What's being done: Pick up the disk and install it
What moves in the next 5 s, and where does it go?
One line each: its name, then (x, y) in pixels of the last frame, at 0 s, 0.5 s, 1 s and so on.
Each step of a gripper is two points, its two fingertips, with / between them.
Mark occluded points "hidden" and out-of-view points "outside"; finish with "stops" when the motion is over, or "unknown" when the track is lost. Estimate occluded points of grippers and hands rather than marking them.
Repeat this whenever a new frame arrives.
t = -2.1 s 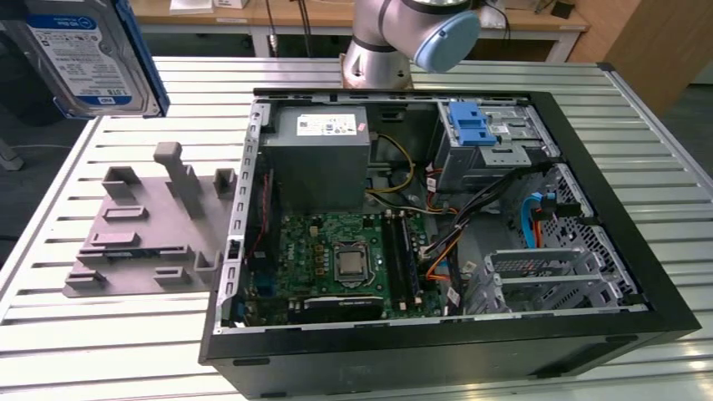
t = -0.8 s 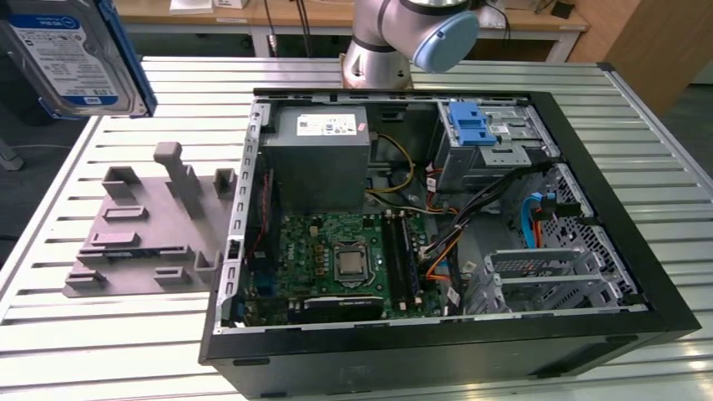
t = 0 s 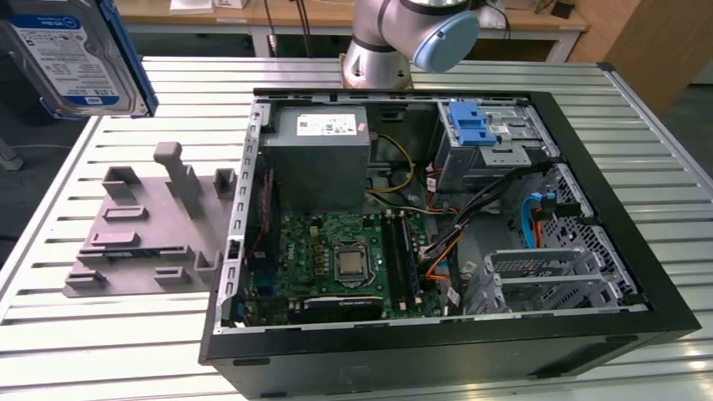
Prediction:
hard disk in blue caddy: (67, 47) (67, 47) (69, 47) (72, 47) (75, 47) (78, 47) (80, 47) (82, 47) stops
gripper: (18, 6)/(4, 20) (19, 6)/(5, 20) (21, 6)/(7, 20) (24, 6)/(10, 21) (28, 6)/(13, 21) (31, 6)/(17, 21) (33, 6)/(19, 21) (35, 6)/(21, 21) stops

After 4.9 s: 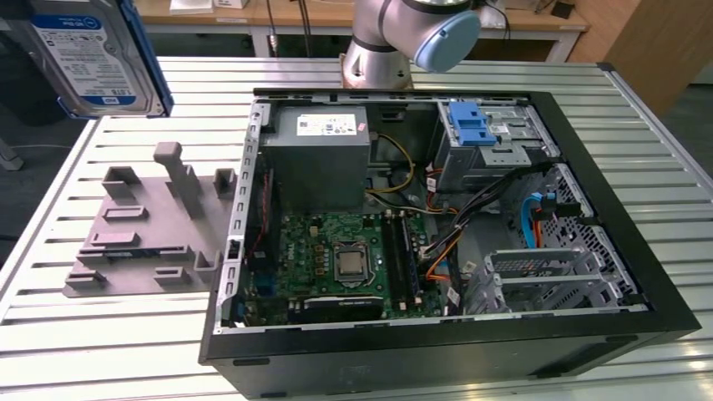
hard disk in blue caddy: (86, 47) (87, 47) (89, 47) (91, 47) (93, 47) (95, 47) (97, 47) (101, 47) (104, 47) (108, 47) (113, 47)
gripper: (39, 6)/(25, 21) (40, 6)/(26, 21) (41, 6)/(28, 21) (43, 6)/(29, 21) (45, 6)/(31, 21) (50, 6)/(37, 21) (51, 6)/(38, 21) (54, 7)/(41, 21) (64, 7)/(52, 21) (66, 7)/(54, 21) (70, 7)/(58, 21)

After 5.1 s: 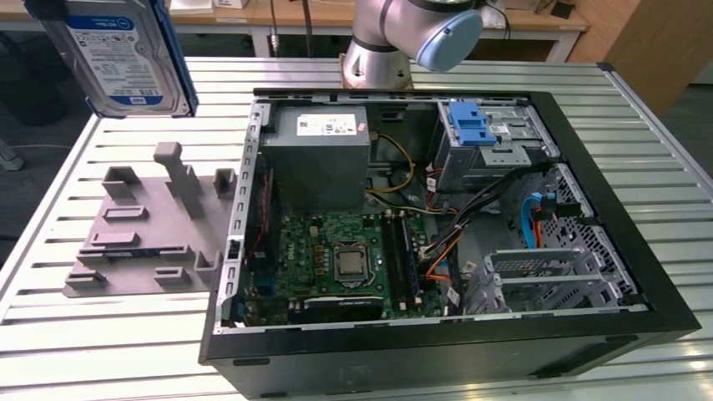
hard disk in blue caddy: (114, 47) (119, 47) (124, 47) (127, 47) (130, 47) (134, 47) (137, 47) (140, 48) (143, 48) (147, 49) (150, 51)
gripper: (71, 7)/(59, 21) (77, 7)/(65, 21) (84, 7)/(73, 21) (93, 7)/(82, 21) (98, 7)/(87, 22) (98, 7)/(87, 22) (98, 8)/(87, 22) (97, 9)/(87, 23) (102, 9)/(92, 23) (107, 9)/(97, 24) (113, 9)/(103, 24)

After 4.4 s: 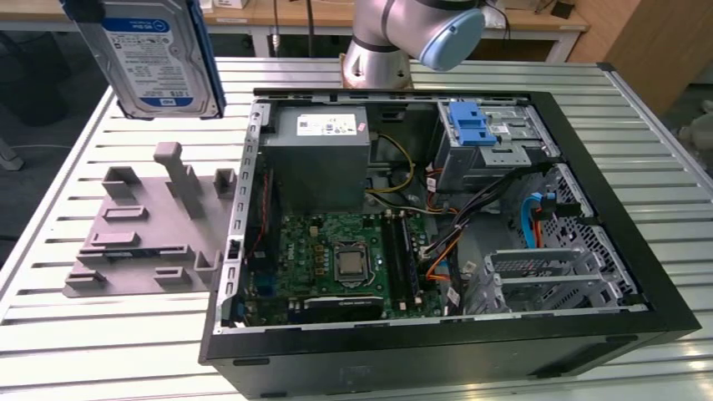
hard disk in blue caddy: (146, 49) (150, 51) (153, 53) (157, 54) (160, 56) (166, 59) (172, 61) (178, 64) (185, 64) (197, 65) (213, 65)
gripper: (106, 9)/(96, 23) (112, 9)/(102, 24) (115, 10)/(106, 24) (117, 13)/(107, 27) (120, 16)/(110, 31) (125, 20)/(116, 35) (132, 22)/(123, 38) (138, 24)/(129, 40) (146, 26)/(138, 42) (161, 26)/(154, 42) (179, 26)/(172, 42)

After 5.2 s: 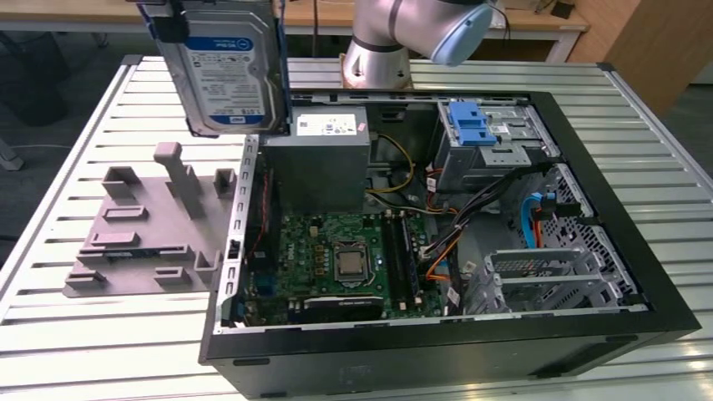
hard disk in blue caddy: (219, 65) (231, 69) (243, 74) (254, 78) (266, 83) (289, 85) (314, 87) (340, 88) (367, 90) (392, 91) (409, 93)
gripper: (188, 27)/(181, 42) (212, 27)/(207, 43) (221, 31)/(217, 47) (223, 39)/(218, 55) (232, 45)/(227, 62) (255, 48)/(252, 66) (281, 50)/(279, 67) (307, 51)/(307, 69) (332, 53)/(333, 70) (356, 54)/(358, 72) (369, 57)/(372, 75)

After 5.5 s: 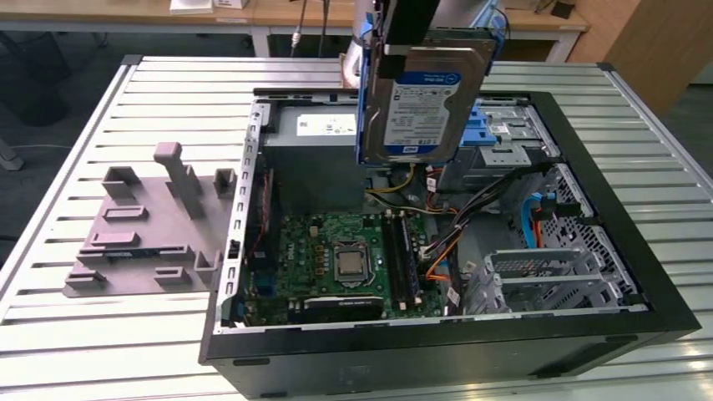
hard disk in blue caddy: (424, 96) (426, 96) (428, 96) (429, 96) (432, 102) (436, 113) (443, 124) (459, 129) (471, 136) (480, 147) (488, 163)
gripper: (387, 59)/(390, 76) (390, 59)/(394, 77) (390, 59)/(394, 77) (390, 59)/(394, 77) (391, 65)/(395, 83) (394, 76)/(398, 95) (397, 87)/(402, 108) (411, 93)/(417, 114) (428, 96)/(435, 118) (435, 110)/(442, 132) (441, 126)/(449, 150)

